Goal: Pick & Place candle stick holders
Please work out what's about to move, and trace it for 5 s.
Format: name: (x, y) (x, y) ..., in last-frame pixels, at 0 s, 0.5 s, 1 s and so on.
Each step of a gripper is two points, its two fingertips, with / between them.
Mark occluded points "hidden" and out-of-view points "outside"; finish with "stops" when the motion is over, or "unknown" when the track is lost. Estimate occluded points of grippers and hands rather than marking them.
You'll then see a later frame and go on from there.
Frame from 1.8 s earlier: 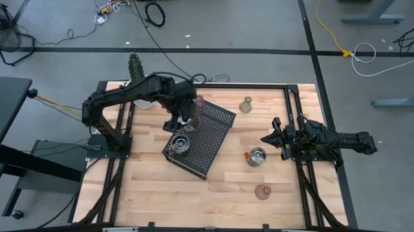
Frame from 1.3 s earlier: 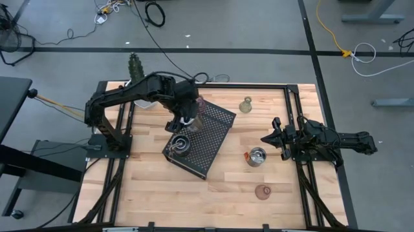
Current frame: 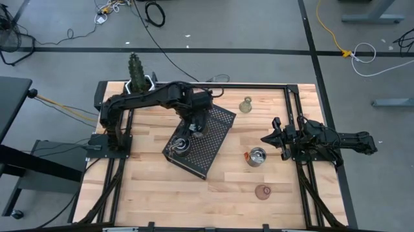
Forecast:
robot's left gripper: (200, 117)/(193, 133) (199, 120)/(192, 135) (195, 116)/(188, 131) (193, 112)/(186, 128) (192, 110)/(185, 126) (192, 110)/(185, 126) (194, 108)/(188, 125) (194, 108)/(188, 125) (193, 106)/(187, 123) (188, 103)/(184, 121) (187, 112)/(183, 126)

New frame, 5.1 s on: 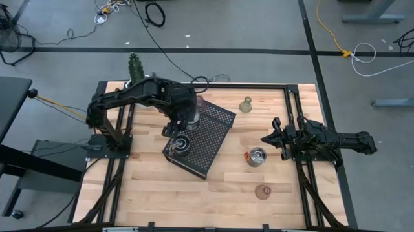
robot's left gripper: (187, 114)/(183, 127) (187, 126)/(184, 134) (185, 135)/(183, 139) (184, 140)/(184, 140) (184, 141)/(184, 141) (180, 141)/(180, 141) (179, 140)/(179, 141) (179, 140)/(179, 140) (178, 139)/(178, 139) stops

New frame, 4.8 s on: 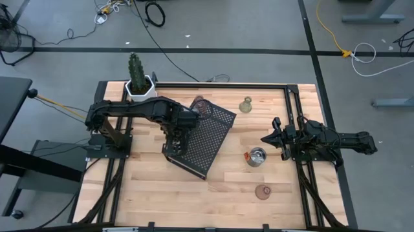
silver glass cup candle holder: (179, 144) (179, 143) (180, 141) (180, 137) (180, 134) stops
robot's left gripper: (178, 136)/(178, 136) (178, 135)/(178, 135) (178, 132)/(178, 132) (178, 127)/(178, 127) (178, 125)/(178, 125) (177, 125)/(177, 125) (184, 121)/(184, 121) (189, 97)/(189, 97) (192, 82)/(192, 82) (200, 84)/(200, 86) (199, 79)/(201, 87)

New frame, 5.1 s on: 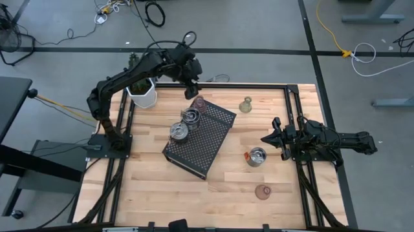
pink glass candlestick holder: (199, 105) (199, 105) (199, 105) (199, 105) (199, 105) (199, 105) (199, 105) (202, 101) (206, 98) (207, 112) (207, 126)
robot's left gripper: (198, 79)/(201, 89) (201, 84)/(205, 96) (199, 86)/(205, 97) (198, 92)/(205, 103) (197, 93)/(204, 103) (198, 95)/(203, 102) (199, 96)/(202, 102) (200, 94)/(203, 100) (205, 86)/(208, 92) (212, 97)/(213, 105) (213, 114)/(212, 122)

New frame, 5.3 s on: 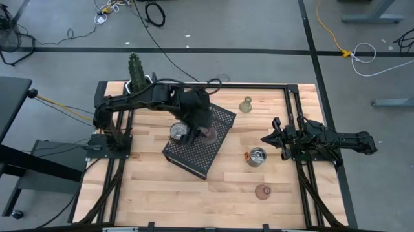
pink glass candlestick holder: (208, 134) (205, 147) (202, 159) (204, 157) (204, 158) (204, 157) (204, 156) (204, 156) stops
robot's left gripper: (209, 126)/(206, 135) (207, 139)/(203, 148) (205, 153)/(200, 161) (206, 153)/(201, 161) (206, 153)/(202, 161) (205, 152)/(201, 160) (205, 150)/(201, 160) (208, 148)/(204, 158) (210, 147)/(206, 157) (207, 144)/(203, 155) (204, 147)/(199, 157)

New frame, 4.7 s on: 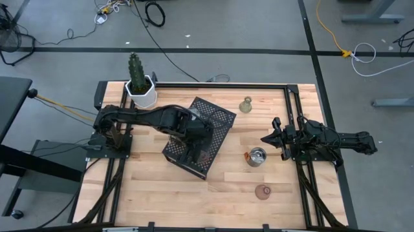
robot's left gripper: (204, 143)/(200, 154) (204, 146)/(199, 156) (206, 145)/(201, 155) (203, 146)/(198, 155) (206, 147)/(201, 156) (211, 148)/(205, 158) (210, 138)/(205, 148) (205, 114)/(203, 125) (190, 94)/(190, 104) (173, 92)/(174, 100) (164, 99)/(165, 104)

